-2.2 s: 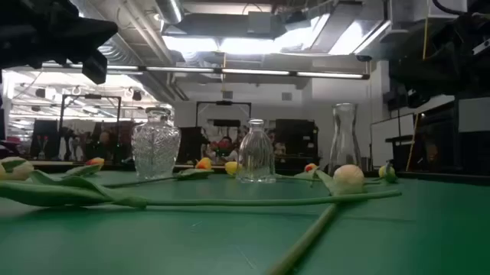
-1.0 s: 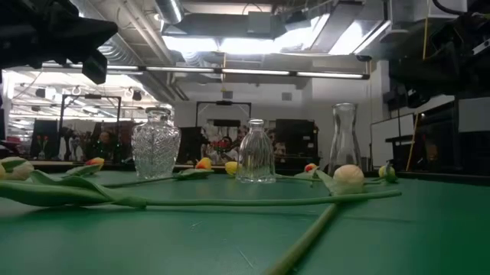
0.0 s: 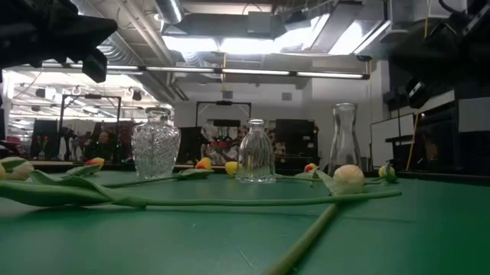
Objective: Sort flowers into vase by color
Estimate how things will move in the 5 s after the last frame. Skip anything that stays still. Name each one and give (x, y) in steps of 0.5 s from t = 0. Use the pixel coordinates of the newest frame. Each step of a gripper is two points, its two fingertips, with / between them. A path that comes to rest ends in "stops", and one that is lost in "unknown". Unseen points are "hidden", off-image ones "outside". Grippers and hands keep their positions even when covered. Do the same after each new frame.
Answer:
robot's left gripper: (115, 26)/(115, 26) (115, 19)/(115, 19) (128, 23)/(128, 23) (133, 14)/(132, 7) outside outside outside stops
robot's right gripper: (394, 48)/(392, 51) (393, 26)/(392, 29) (386, 40)/(384, 43) outside/(395, 16) (399, 51)/(399, 68) outside outside outside outside outside outside

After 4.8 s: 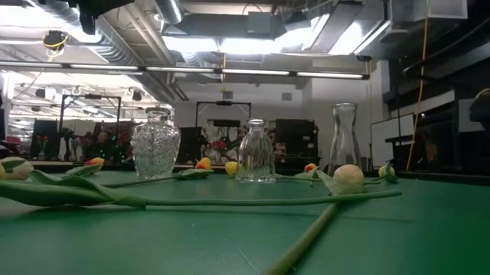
peach tulip: hidden (476, 180) (449, 149) (415, 109) (371, 51) (313, 31) (237, 27) (189, 37) (178, 51) (176, 61) (174, 76)
robot's right gripper: outside outside outside (422, 111)/(422, 111) (364, 33)/(364, 33) outside outside outside (192, 10)/(192, 10) (183, 32)/(184, 32) (179, 46)/(183, 50)

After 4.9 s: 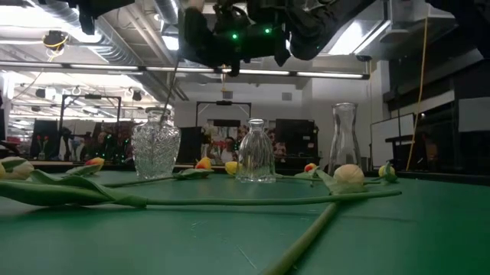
peach tulip: (174, 73) (177, 88) stops
robot's left gripper: (136, 1)/outside (135, 16)/(136, 7) (135, 19)/(135, 11) (135, 19)/(135, 11) (121, 62)/(123, 55) (104, 88)/(105, 78) (57, 88)/(57, 75) (16, 65)/(20, 57) outside outside outside
robot's right gripper: (179, 47)/(183, 49) (176, 46)/(186, 54) (176, 20)/(187, 28) (199, 21)/(209, 26) outside outside outside outside outside outside/(264, 2) (260, 1)/(266, 5)

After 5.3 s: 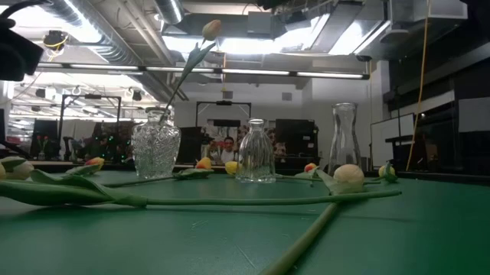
peach tulip: (15, 169) (14, 169) (13, 168) (23, 164) (48, 136) (77, 79) (115, 46) (125, 40) (136, 35) (153, 27) (159, 29)
robot's left gripper: outside outside outside outside (11, 155)/(11, 155) (104, 70)/(105, 70) outside outside outside outside outside
robot's right gripper: (260, 2)/(266, 6) (261, 3)/(267, 7) (261, 3)/(267, 7) (259, 0)/(264, 5) outside outside outside outside outside outside outside

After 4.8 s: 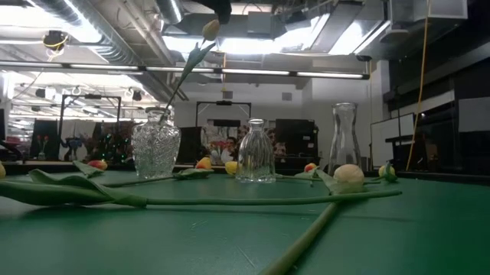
peach tulip: (159, 27) (159, 30) (160, 31) (164, 32) (172, 37) (171, 46) (171, 48) (171, 51) (171, 53) (171, 57) (168, 70)
robot's right gripper: outside outside outside outside (182, 3)/(182, 3) (178, 35)/(178, 35) (179, 48)/(179, 48) (178, 45)/(178, 45) (174, 34)/(174, 34) (174, 44)/(175, 44) (169, 57)/(170, 58)

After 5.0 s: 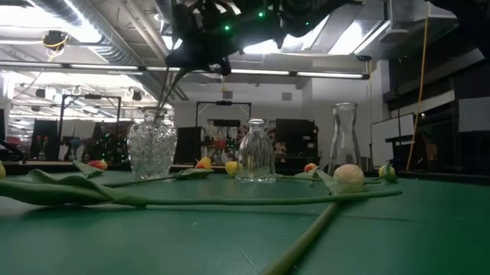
peach tulip: (168, 70) (173, 82) (169, 80) (172, 83) stops
robot's right gripper: (169, 57)/(170, 58) (168, 57)/(176, 64) (170, 25)/(179, 32) (179, 17)/(186, 23) (183, 25)/(194, 30) (231, 4)/(239, 9) outside/(298, 7) (345, 2)/(322, 33) (310, 42)/(285, 62) (349, 136)/(303, 139) (360, 160)/(313, 157)

